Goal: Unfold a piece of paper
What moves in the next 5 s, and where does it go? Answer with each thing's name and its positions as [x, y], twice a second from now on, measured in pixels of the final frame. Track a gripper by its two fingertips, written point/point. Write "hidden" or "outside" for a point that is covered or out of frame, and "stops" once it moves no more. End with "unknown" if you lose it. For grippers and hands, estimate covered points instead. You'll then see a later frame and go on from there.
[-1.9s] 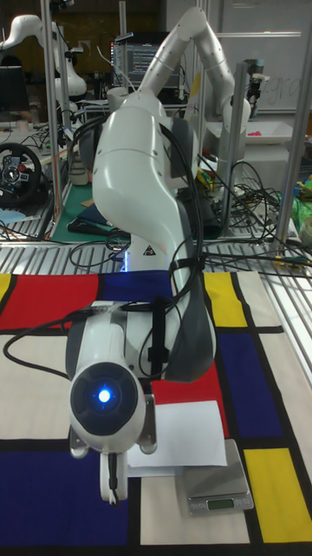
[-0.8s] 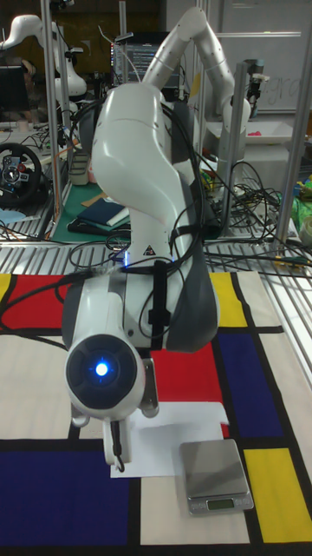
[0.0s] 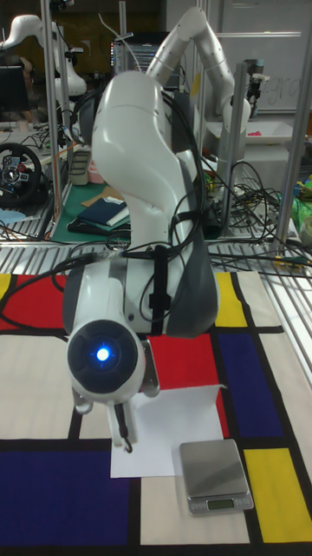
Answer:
white sheet of paper: [165, 430] [165, 428] [165, 425] [165, 423] [164, 420] [164, 417] [164, 415] stops
robot gripper: [119, 401]/[120, 405] [119, 397]/[121, 401] [119, 394]/[121, 398] [119, 391]/[122, 395] [119, 388]/[122, 392] [118, 385]/[123, 389] [118, 381]/[123, 385] [115, 390]/[121, 394] [111, 406]/[117, 409] [107, 422]/[114, 423] [107, 427]/[114, 428]

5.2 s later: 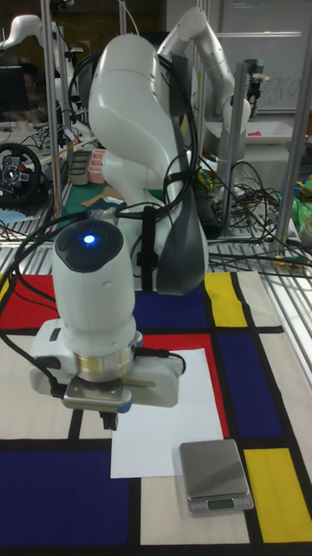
robot gripper: [107, 429]/[114, 429] [104, 419]/[111, 420] [94, 384]/[101, 385] [92, 376]/[98, 377] [87, 374]/[93, 375] [82, 375]/[89, 375] [81, 375]/[88, 375] [80, 374]/[87, 373] [83, 369]/[89, 368] [89, 354]/[96, 354] [98, 336]/[105, 336]

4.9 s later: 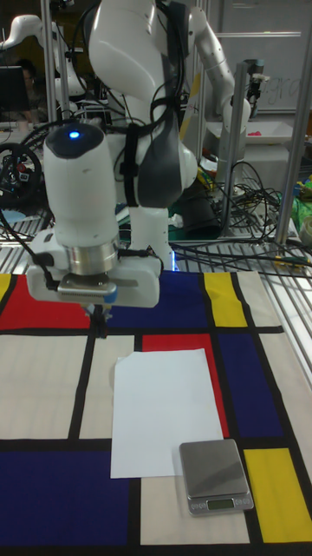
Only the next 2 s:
robot gripper: [97, 337]/[104, 338] [98, 331]/[106, 332] [104, 326]/[111, 327] [117, 317]/[124, 317] [122, 312]/[129, 312]

